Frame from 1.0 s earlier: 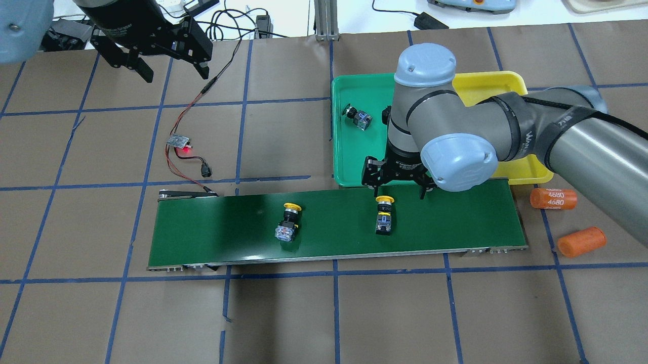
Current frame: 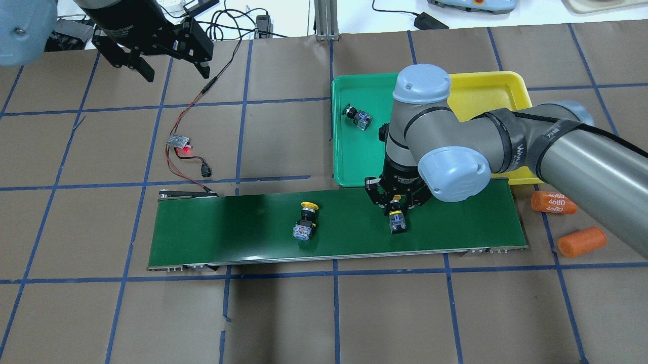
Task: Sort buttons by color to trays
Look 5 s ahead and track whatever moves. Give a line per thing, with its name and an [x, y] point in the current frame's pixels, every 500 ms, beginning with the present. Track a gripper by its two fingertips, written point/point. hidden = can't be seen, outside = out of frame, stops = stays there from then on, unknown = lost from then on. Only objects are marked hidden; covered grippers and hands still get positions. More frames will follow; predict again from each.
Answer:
yellow-capped push button: [396, 215] [433, 185] [471, 154] [503, 128] [497, 134] [493, 138] [493, 138] hidden hidden [493, 138] [493, 138]
yellow-capped push button: [306, 221] [314, 221] [323, 220] [331, 219] [341, 219] [349, 218] [358, 218] [368, 217] [377, 216] [387, 216] [396, 216]
robot's right gripper: [385, 212]/[405, 212] [403, 193]/[417, 194] [472, 136]/[486, 137] [500, 122]/[513, 121] [497, 119]/[532, 117] [490, 128]/[537, 128] [424, 157]/[469, 161] [393, 179]/[437, 188] [387, 202]/[429, 215] [378, 206]/[418, 217] [376, 212]/[416, 222]

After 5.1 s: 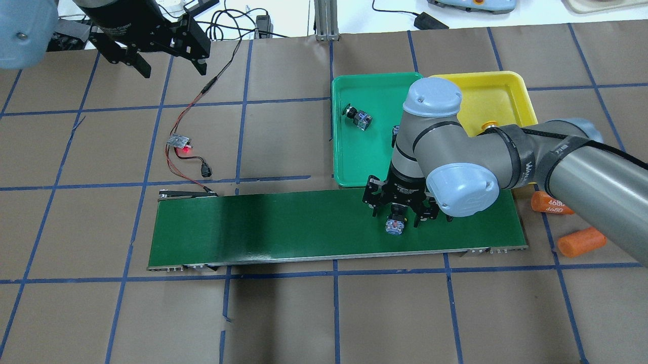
yellow-capped push button: [397, 216] [402, 212] [426, 177] [462, 129] stops
robot's right gripper: [376, 213]/[416, 223] [388, 222]/[407, 227] [412, 184]/[430, 188] [453, 132]/[470, 135] [454, 127]/[470, 129] [451, 128]/[481, 130] [454, 124]/[497, 126] [467, 166]/[521, 169] [471, 180]/[528, 183] [463, 171]/[519, 170] [466, 168]/[522, 166]

